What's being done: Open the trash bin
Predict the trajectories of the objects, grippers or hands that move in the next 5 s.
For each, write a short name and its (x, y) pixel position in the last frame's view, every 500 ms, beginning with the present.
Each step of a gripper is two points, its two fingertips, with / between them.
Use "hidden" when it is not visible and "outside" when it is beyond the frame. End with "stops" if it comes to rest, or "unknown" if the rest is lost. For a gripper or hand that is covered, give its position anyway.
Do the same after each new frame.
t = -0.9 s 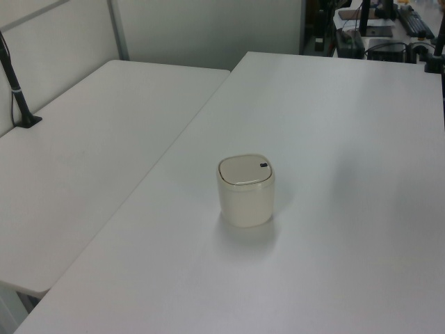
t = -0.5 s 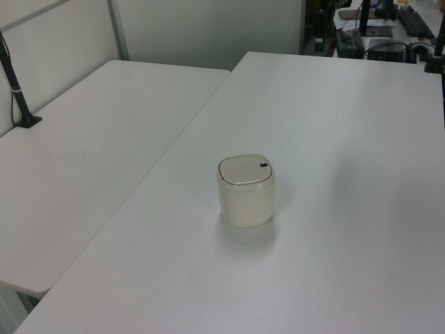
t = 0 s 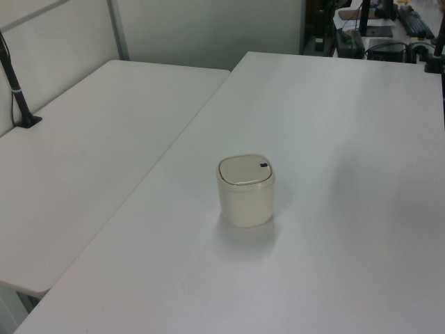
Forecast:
gripper: (327, 38)/(320, 52) (324, 47)/(323, 50) (321, 56)/(321, 57) (289, 98)/(289, 98) (270, 127)/(270, 127) (259, 160)/(259, 160) (259, 166)/(259, 166) (256, 152)/(256, 152) (282, 89)/(282, 89) (325, 48)/(325, 49) (333, 35)/(329, 45)

